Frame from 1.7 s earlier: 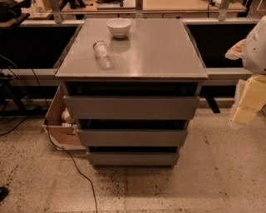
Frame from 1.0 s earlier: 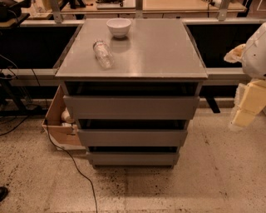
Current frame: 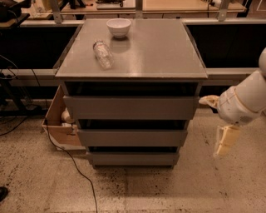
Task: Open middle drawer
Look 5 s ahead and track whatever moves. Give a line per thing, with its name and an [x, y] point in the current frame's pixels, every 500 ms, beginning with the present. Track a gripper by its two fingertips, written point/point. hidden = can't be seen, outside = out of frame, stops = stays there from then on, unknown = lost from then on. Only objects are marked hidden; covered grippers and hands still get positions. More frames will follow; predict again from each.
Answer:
robot gripper: [200, 101]/[217, 156] [196, 109]/[213, 162] [190, 116]/[201, 167] [181, 123]/[185, 171] [170, 124]/[169, 168] [159, 124]/[157, 165] [153, 124]/[149, 163] [150, 124]/[145, 161] [151, 120]/[143, 154] [151, 121]/[144, 151] [151, 124]/[145, 153]

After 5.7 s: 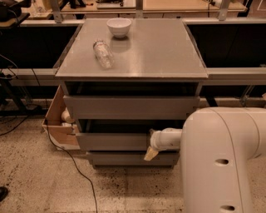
grey drawer: [132, 134] [132, 135] [132, 136] [132, 137] [132, 138] [132, 141] [132, 141] [132, 141] [132, 143] [132, 145] [132, 147]
robot gripper: [151, 130]/[146, 159] [150, 132]/[146, 157] [149, 134]/[146, 155] [148, 135]/[146, 152] [148, 136]/[147, 149] [146, 141]/[145, 152] [144, 136]/[145, 158] [143, 130]/[147, 165] [145, 135]/[149, 166] [149, 144]/[151, 166] [153, 153]/[154, 165]

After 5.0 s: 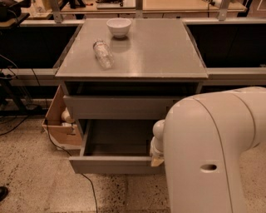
robot gripper: [153, 153]/[154, 165] [152, 147]/[158, 172] [151, 142]/[162, 179] [150, 139]/[161, 170] [150, 139]/[157, 160] [151, 141]/[153, 150] [151, 142]/[152, 147] [151, 146]/[152, 149] [150, 149]/[152, 152] [151, 152]/[152, 155] [152, 160]/[154, 162]

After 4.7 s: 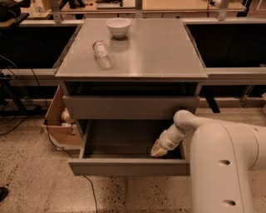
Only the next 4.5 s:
grey drawer: [132, 148] [132, 152] [132, 156] [132, 159] [132, 161] [132, 165] [132, 168] stops
robot gripper: [152, 153]/[153, 156] [152, 163]/[154, 166] [152, 170]/[154, 173] [147, 176]/[148, 179] [143, 180]/[145, 183] [145, 187]/[148, 190] [150, 193]/[153, 197] [150, 190]/[153, 193] [158, 179]/[160, 182] [164, 172]/[167, 175]

